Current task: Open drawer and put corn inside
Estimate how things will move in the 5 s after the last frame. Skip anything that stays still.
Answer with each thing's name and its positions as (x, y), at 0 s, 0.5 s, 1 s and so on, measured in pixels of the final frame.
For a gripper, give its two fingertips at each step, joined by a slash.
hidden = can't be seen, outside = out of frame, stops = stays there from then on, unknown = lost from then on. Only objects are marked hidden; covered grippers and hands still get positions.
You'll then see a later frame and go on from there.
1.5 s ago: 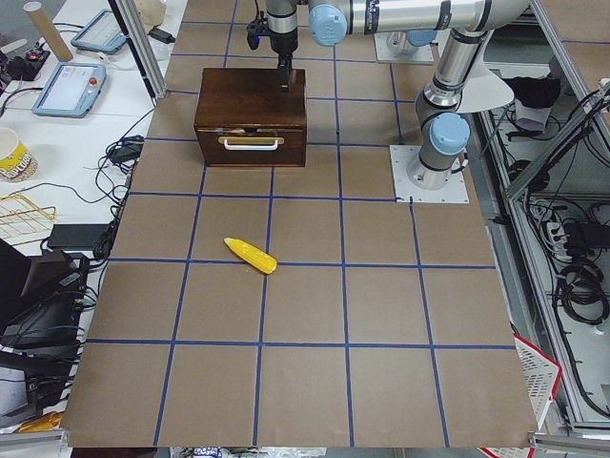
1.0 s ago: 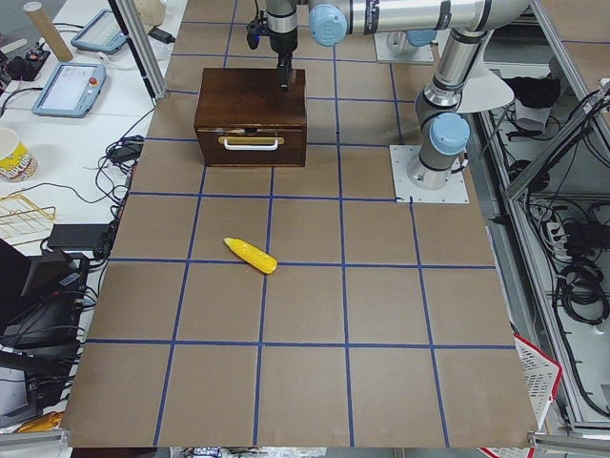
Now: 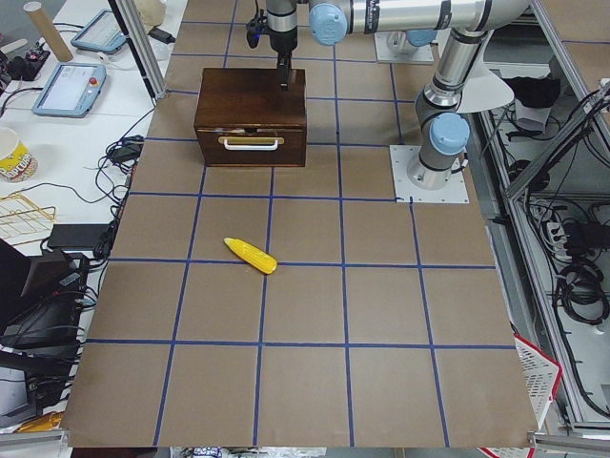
robot's left gripper: (285, 90)/(288, 71) (284, 92)/(287, 73) (284, 93)/(287, 73) (284, 92)/(287, 73) (278, 96)/(280, 76) (269, 121)/(268, 98) (258, 153)/(260, 127) (250, 163)/(253, 137) (250, 168)/(253, 142) stops

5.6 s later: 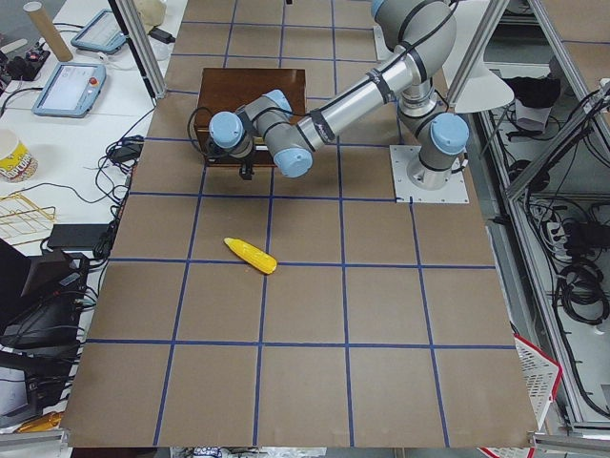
wooden drawer with white handle: (252, 132) (252, 132) (252, 133) (251, 135) (251, 139) (251, 142) (251, 145) (251, 148) (250, 152) stops
robot's left gripper: (252, 173)/(253, 147) (255, 174)/(256, 148) (255, 175)/(256, 149) (253, 181)/(255, 155) (251, 184)/(253, 158) (251, 186)/(253, 160) (251, 193)/(253, 166) (250, 198)/(253, 171) (248, 202)/(251, 176) (247, 205)/(251, 179) (246, 208)/(251, 181)

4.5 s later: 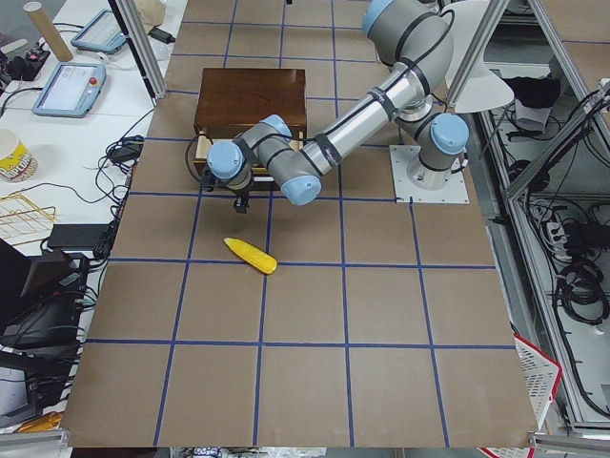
yellow corn cob: (252, 256) (252, 256) (252, 256) (252, 256) (252, 256) (252, 256) (252, 256) (250, 256) (247, 257) (245, 229) (241, 191)
robot's left gripper: (247, 205)/(251, 179) (246, 208)/(251, 181) (246, 207)/(251, 180) (243, 219)/(249, 191) (240, 245)/(252, 218) (243, 259)/(260, 236) (246, 266)/(264, 244) (252, 267)/(263, 254) (250, 263)/(255, 257) (243, 237)/(246, 230) (243, 184)/(245, 177)

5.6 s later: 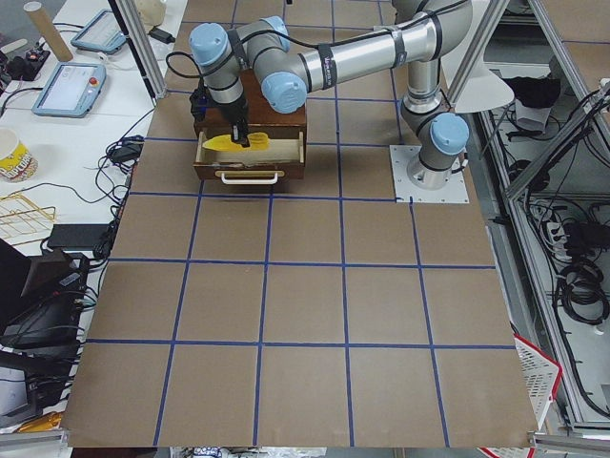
yellow corn cob: (237, 142) (241, 143) (243, 146) (243, 151) (243, 156) stops
robot's left gripper: (246, 147)/(247, 141) (251, 146)/(251, 140) (253, 152)/(253, 147) (251, 158)/(251, 152) (252, 160)/(252, 151) (250, 162)/(250, 138) (248, 154)/(248, 130) (247, 129)/(249, 106) (255, 92)/(260, 72) (270, 89)/(274, 70) (279, 91)/(281, 72)

